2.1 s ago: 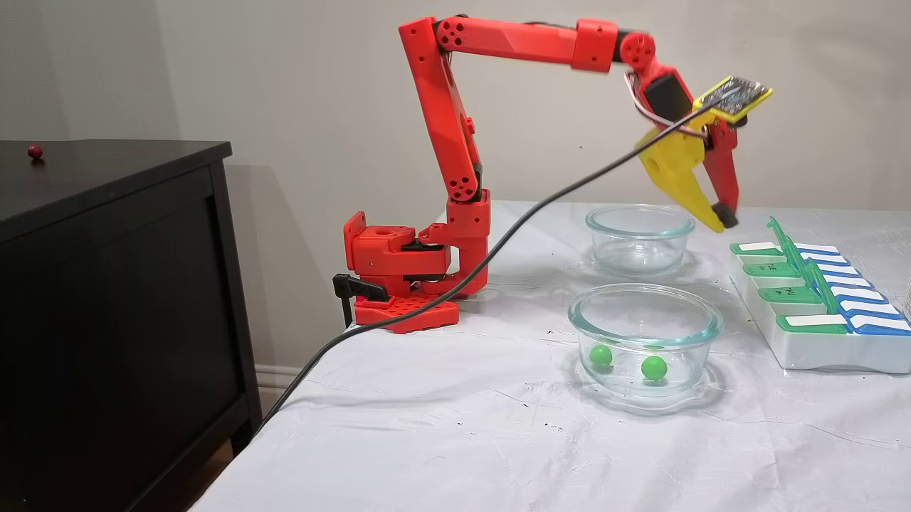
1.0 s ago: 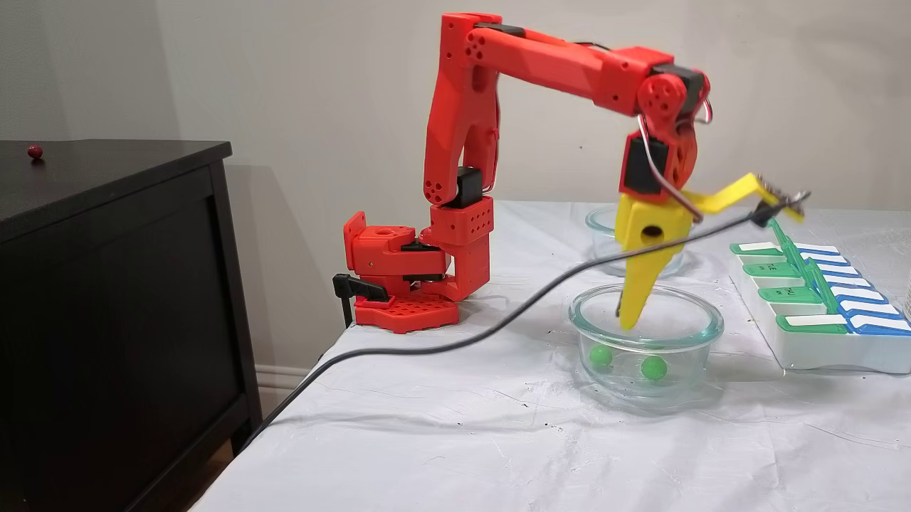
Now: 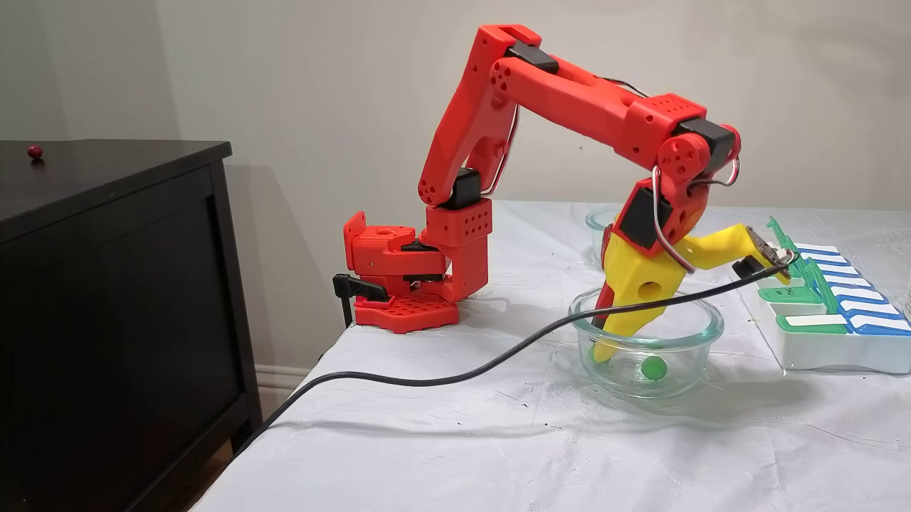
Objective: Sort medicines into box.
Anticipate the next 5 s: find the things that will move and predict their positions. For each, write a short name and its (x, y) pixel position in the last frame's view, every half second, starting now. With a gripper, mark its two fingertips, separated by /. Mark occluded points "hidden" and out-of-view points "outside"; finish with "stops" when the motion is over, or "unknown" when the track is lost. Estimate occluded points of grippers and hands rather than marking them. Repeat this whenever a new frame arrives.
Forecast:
green ball: (601, 356) (600, 355) (600, 354) (623, 327) (691, 271) (751, 251) (767, 260) (772, 266) (777, 273) hidden hidden
yellow and red gripper: (598, 363)/(594, 343) (599, 367)/(594, 347) (600, 369)/(595, 351) (618, 341)/(622, 327) (683, 284)/(699, 271) (742, 263)/(764, 248) (758, 272)/(781, 257) (764, 279)/(785, 263) (762, 286)/(781, 270) (728, 280)/(744, 269) (695, 273)/(707, 267)

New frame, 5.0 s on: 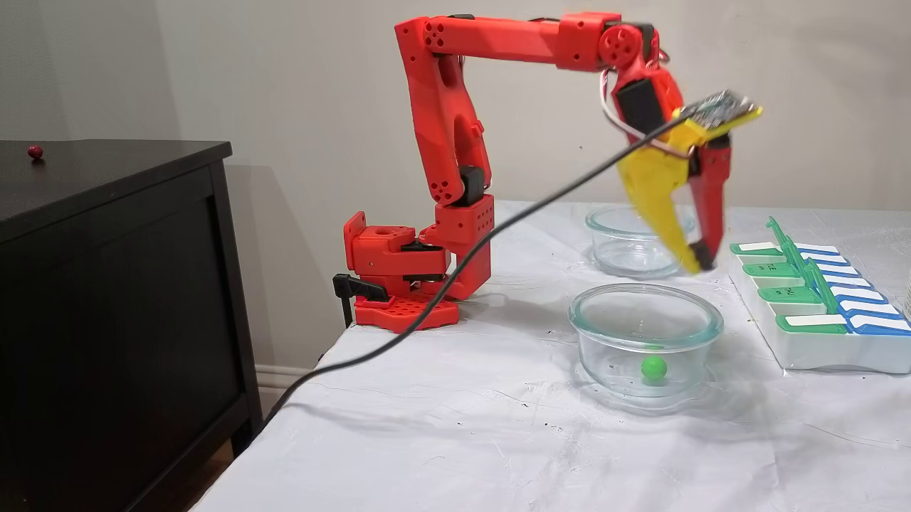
green ball: (653, 368) (653, 368) (653, 368) (653, 368) (653, 368) (652, 368) (652, 368) (653, 369) (653, 370) (681, 322) (740, 251)
yellow and red gripper: (695, 273)/(707, 267) (670, 309)/(695, 295) (645, 345)/(682, 322) (632, 370)/(676, 344) (637, 378)/(679, 359) (642, 385)/(682, 374) (639, 383)/(680, 370) (641, 383)/(678, 371) (641, 383)/(674, 373) (669, 336)/(699, 325) (729, 267)/(757, 251)

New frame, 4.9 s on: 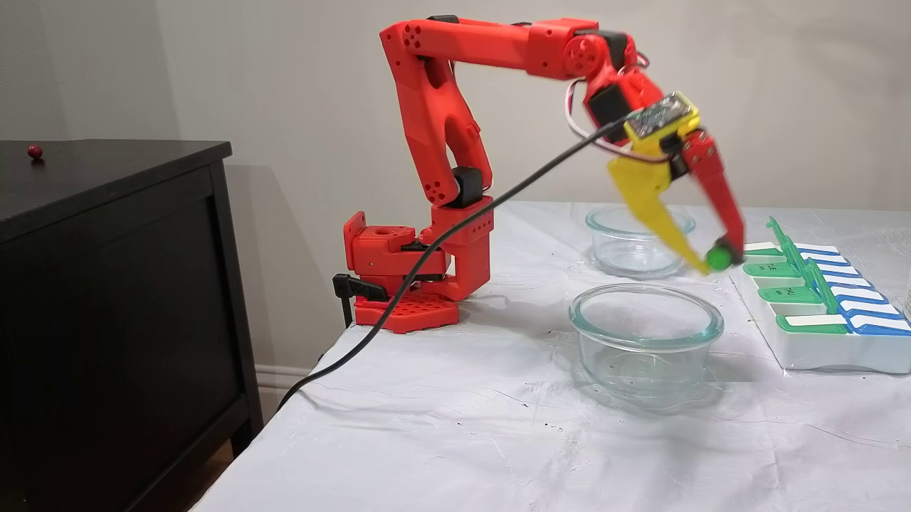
green ball: (719, 257) (773, 271) (798, 301) hidden hidden hidden hidden hidden hidden hidden hidden
green Monday pillbox lid: (779, 236) hidden hidden hidden hidden (779, 236) (777, 237) (768, 244) (760, 254) stops
yellow and red gripper: (707, 273)/(736, 259) (762, 285)/(791, 271) (784, 311)/(817, 300) (792, 269)/(821, 259) (791, 189)/(808, 179) (795, 154)/(806, 145) (795, 196)/(806, 187) (773, 235)/(783, 229) (754, 252)/(765, 247) (747, 257)/(759, 252) (755, 251)/(766, 245)

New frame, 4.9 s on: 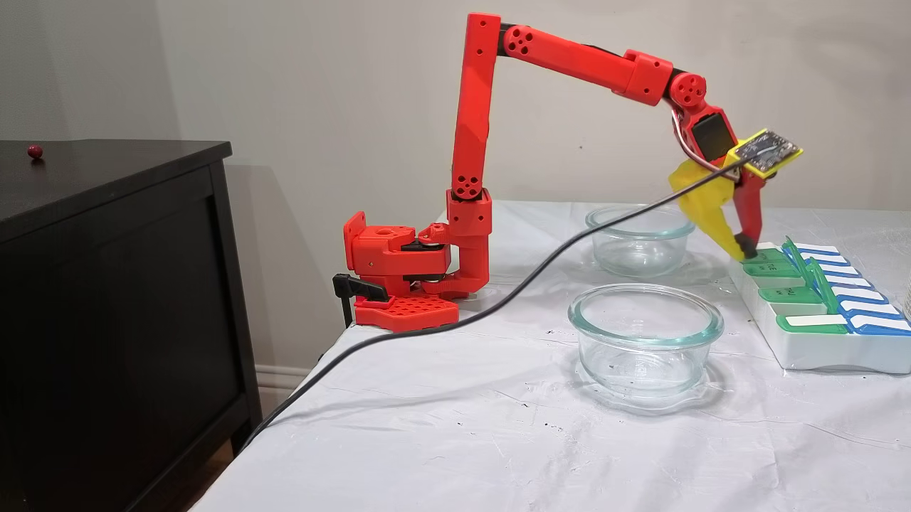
green Wednesday pillbox lid: (796, 257) (796, 257) (794, 259) (788, 266) (782, 274) (777, 280) stops
green Friday pillbox lid: (821, 286) (821, 286) (821, 286) (821, 286) (821, 286) (821, 286) (822, 286) (823, 286) (823, 286) (817, 288) (804, 298)
yellow and red gripper: (742, 260)/(753, 255) (809, 216)/(820, 206) (803, 243)/(814, 233) (789, 255)/(801, 247) (774, 268)/(787, 261) (769, 277)/(781, 271) (796, 275)/(809, 267) (824, 273)/(836, 263) (855, 256)/(868, 245) (834, 275)/(846, 266) (803, 295)/(815, 289)

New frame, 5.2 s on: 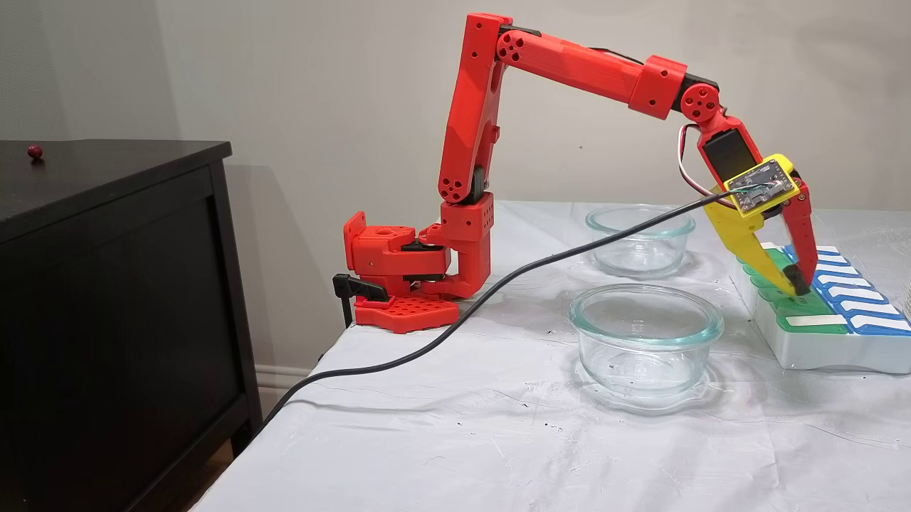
yellow and red gripper: (793, 296)/(806, 292) (826, 304)/(837, 297) (818, 302)/(829, 295) (810, 299)/(821, 293) (809, 299)/(820, 293) (797, 304)/(811, 300) (788, 311)/(801, 305) (776, 275)/(788, 268) (697, 245)/(709, 238) (617, 260)/(629, 255) (564, 291)/(576, 287)

